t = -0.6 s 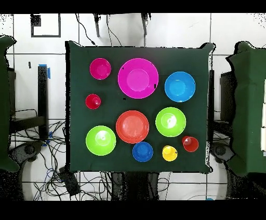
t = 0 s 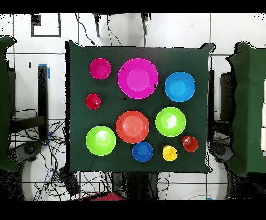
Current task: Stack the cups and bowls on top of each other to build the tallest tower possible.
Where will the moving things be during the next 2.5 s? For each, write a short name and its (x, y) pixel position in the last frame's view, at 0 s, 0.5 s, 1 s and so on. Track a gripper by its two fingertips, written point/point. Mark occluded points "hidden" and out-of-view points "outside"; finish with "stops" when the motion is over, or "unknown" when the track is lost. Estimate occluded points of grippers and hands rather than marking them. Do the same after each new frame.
robot gripper: outside (116, 197)/(126, 194) (116, 188)/(126, 185) (118, 180)/(129, 178) (121, 172)/(133, 170) (124, 167)/(136, 166)

